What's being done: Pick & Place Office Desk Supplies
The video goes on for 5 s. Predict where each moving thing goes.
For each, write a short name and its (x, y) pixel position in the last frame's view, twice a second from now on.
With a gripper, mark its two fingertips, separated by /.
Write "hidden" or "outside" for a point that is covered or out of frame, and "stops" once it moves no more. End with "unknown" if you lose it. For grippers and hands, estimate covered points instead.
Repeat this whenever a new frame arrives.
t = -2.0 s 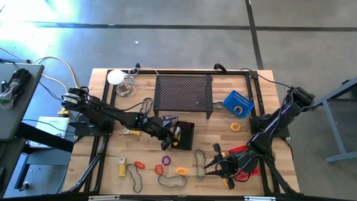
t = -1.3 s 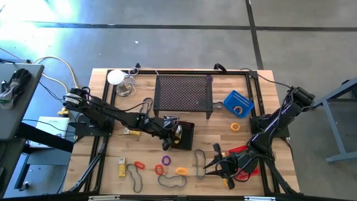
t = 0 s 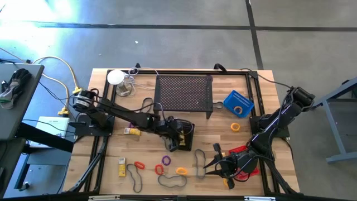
blue rubber band: (167, 140) (167, 140) (167, 140) (167, 140) (167, 140) (167, 140) (167, 140) hidden hidden hidden (168, 167)
robot's left gripper: (183, 134)/(184, 140) (163, 141)/(161, 147) (161, 141)/(159, 147) (163, 137)/(161, 143) (163, 138)/(161, 143) (164, 137)/(161, 142) (165, 136)/(162, 141) (163, 138)/(161, 142) (159, 142)/(159, 142) (158, 153)/(158, 153) (167, 164)/(167, 164)
robot's right gripper: (205, 174)/(204, 169) (205, 173)/(204, 169) (206, 173)/(204, 169) (207, 175)/(205, 171) (212, 183)/(210, 178) (212, 183)/(210, 178) (213, 183)/(211, 179) (213, 183)/(211, 179) (213, 183)/(211, 179) (210, 180)/(208, 175) (196, 163)/(194, 155)

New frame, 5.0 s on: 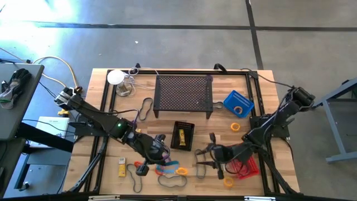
blue rubber band: (167, 167) (170, 165) (173, 163) (175, 162) (177, 162) (180, 158) (189, 158) (210, 166) (231, 174) (235, 169) (240, 164)
robot's left gripper: (167, 164)/(167, 165) (173, 167)/(173, 167) (173, 168)/(173, 168) (176, 162)/(176, 162) (176, 161)/(176, 161) (177, 156)/(177, 157) (179, 153)/(176, 160) (177, 153)/(175, 161) stops
robot's right gripper: (196, 163)/(195, 156) (187, 167)/(183, 154) (183, 169)/(178, 157) (184, 170)/(179, 160) (184, 168)/(181, 165) (183, 166)/(183, 166) (188, 169)/(188, 169) (213, 177)/(213, 177) (235, 181)/(235, 181) (238, 164)/(238, 164) (241, 166)/(241, 166)

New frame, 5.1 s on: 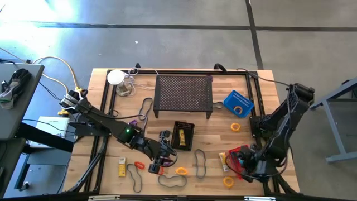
robot's right gripper: (241, 166)/(241, 166) (242, 162)/(244, 159) (243, 164)/(247, 157) (240, 159)/(244, 153) (239, 169)/(242, 163) (222, 151)/(224, 144) (218, 133)/(223, 127) (228, 128)/(234, 125) (232, 130)/(238, 127) (232, 132)/(238, 129) (234, 130)/(235, 129)

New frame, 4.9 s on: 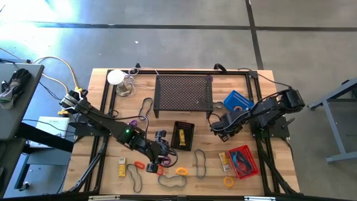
robot's left gripper: (171, 152)/(169, 159) (171, 152)/(169, 159) (171, 152)/(169, 159) (169, 154)/(167, 162) (165, 159)/(163, 166) stops
robot's right gripper: (234, 130)/(235, 129) (234, 131)/(234, 130) (230, 131)/(230, 131) (234, 115)/(234, 115) (244, 103)/(244, 103) (241, 105)/(241, 105) (240, 104)/(241, 104) (238, 104)/(243, 102) (232, 104)/(237, 101) (220, 141)/(221, 137) (223, 161)/(225, 157)

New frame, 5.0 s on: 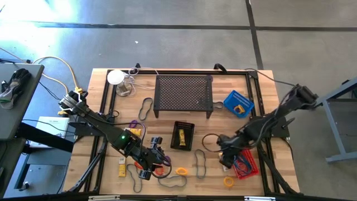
robot's right gripper: (223, 161)/(225, 157) (220, 155)/(223, 151) (219, 151)/(222, 146) (218, 151)/(221, 147) (218, 150)/(222, 146) (219, 157)/(225, 148) (220, 159)/(226, 150) (214, 163)/(218, 152) (218, 166)/(224, 156) (220, 163)/(227, 154) (220, 165)/(227, 156)

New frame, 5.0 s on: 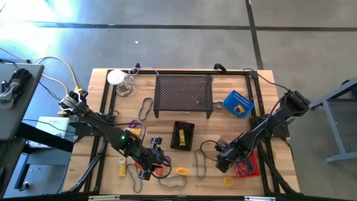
small yellow box: hidden hidden hidden hidden hidden (202, 164) (195, 155) (183, 141) (178, 136) (178, 139) (179, 143)
robot's right gripper: (220, 165)/(227, 156) (220, 164)/(229, 156) (220, 164)/(228, 156) (220, 166)/(227, 156) (222, 162)/(226, 156) (213, 168)/(214, 164) (188, 160)/(188, 156) (180, 142)/(181, 139) (180, 140)/(181, 136) (182, 143)/(184, 136) (181, 142)/(183, 132)

